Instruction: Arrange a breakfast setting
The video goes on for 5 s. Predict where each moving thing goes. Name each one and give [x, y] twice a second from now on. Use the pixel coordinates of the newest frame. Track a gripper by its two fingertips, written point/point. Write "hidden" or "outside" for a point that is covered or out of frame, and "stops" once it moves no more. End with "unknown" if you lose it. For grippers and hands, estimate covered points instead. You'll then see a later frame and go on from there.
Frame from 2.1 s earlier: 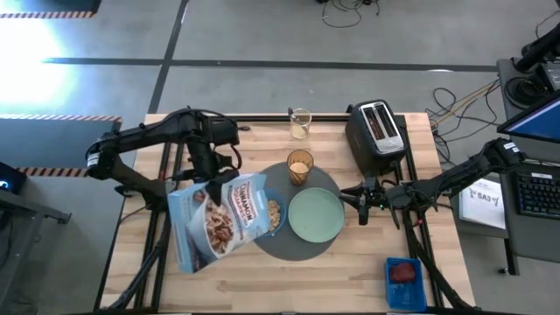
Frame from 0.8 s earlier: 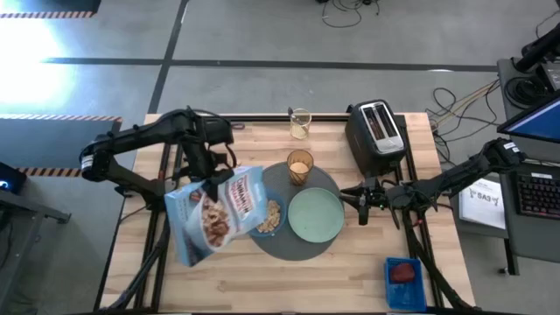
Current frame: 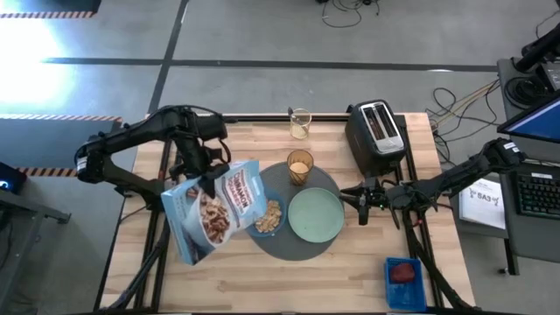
light blue cereal box: [213, 210] [208, 209] [208, 201] [202, 184] [195, 163] [194, 129] [179, 112] [171, 116] [171, 119] stops
robot's left gripper: [209, 198]/[212, 198] [205, 196]/[208, 196] [205, 195]/[207, 195] [196, 184]/[198, 186] [187, 168]/[189, 170] [185, 138]/[187, 139] [178, 131]/[180, 131] [173, 136]/[175, 135] [177, 139]/[179, 139] [178, 141]/[180, 140] [176, 142]/[183, 141]

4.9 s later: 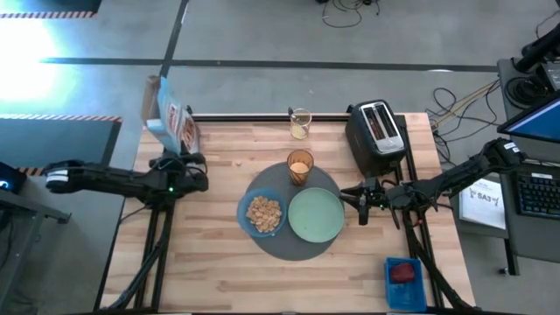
light blue cereal box: [173, 122] [178, 122] [184, 123] [193, 124] [192, 122] [195, 123] [197, 123] stops
robot's left gripper: [176, 141]/[182, 141] [178, 144]/[189, 143] [189, 153]/[200, 153] [197, 164]/[208, 164] [193, 162]/[202, 160] [196, 165]/[206, 165] [195, 165]/[205, 165] [197, 168]/[208, 168] [199, 175]/[212, 176] [206, 175]/[219, 178] [217, 188]/[225, 199]

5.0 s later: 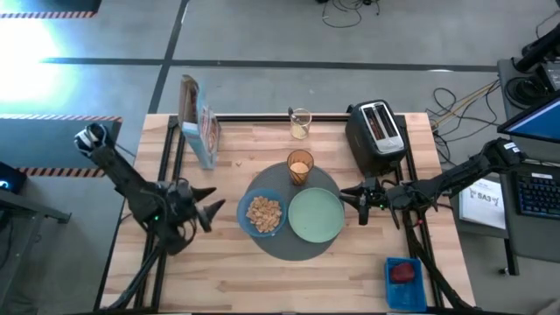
robot's left gripper: [217, 188]/[225, 199] [220, 195]/[229, 210] [220, 191]/[230, 205] [218, 188]/[228, 202] [218, 185]/[229, 198] stops
robot's right gripper: [339, 197]/[341, 192] [339, 197]/[341, 192] [339, 196]/[341, 191] [339, 195]/[340, 190] [337, 192]/[338, 187] [335, 178]/[337, 175] [357, 147]/[362, 145] [368, 141]/[378, 138] [367, 132]/[377, 130] [374, 129]/[383, 127] [373, 131]/[382, 129]

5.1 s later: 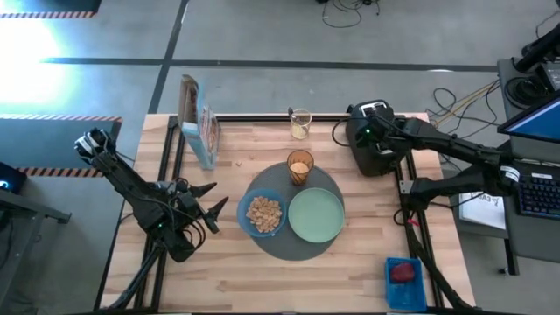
brown toast slice: hidden hidden hidden hidden hidden [374, 106] [360, 131] [342, 162] [325, 192] [318, 207] [312, 220]
robot's right gripper: [373, 130]/[383, 129] [374, 130]/[381, 129] [370, 129]/[374, 128] [373, 128]/[375, 128] [373, 120]/[373, 120] [375, 106]/[375, 106] [360, 116]/[360, 116] [341, 148]/[341, 148] [326, 186]/[326, 186] [321, 201]/[321, 201] [316, 214]/[316, 214]

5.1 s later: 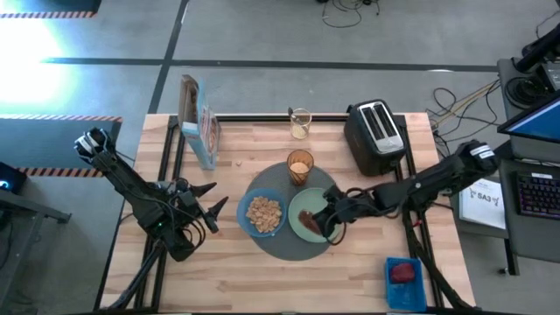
robot's right gripper: [313, 216]/[313, 216] [318, 217]/[318, 217] [323, 215]/[327, 211] [331, 209]/[335, 206] [331, 219]/[335, 216] [344, 241]/[351, 239] [370, 270]/[378, 268] [385, 274]/[389, 268] [410, 283]/[418, 277] [406, 287]/[411, 276] [406, 284]/[403, 272]

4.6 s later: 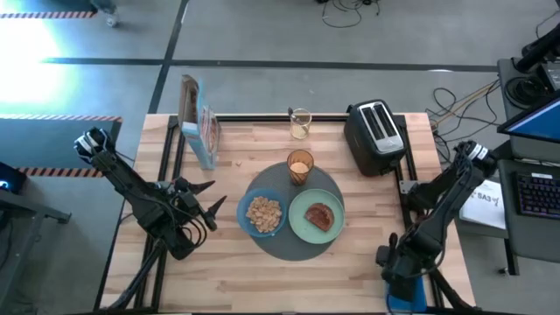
robot's right gripper: [406, 287]/[409, 276] [406, 283]/[403, 271] [401, 277]/[400, 265] [401, 282]/[398, 270] [404, 283]/[401, 271] [399, 289]/[398, 277] [400, 282]/[403, 270] [394, 281]/[401, 269] [394, 284]/[402, 272] [400, 291]/[408, 280] [399, 293]/[409, 282]

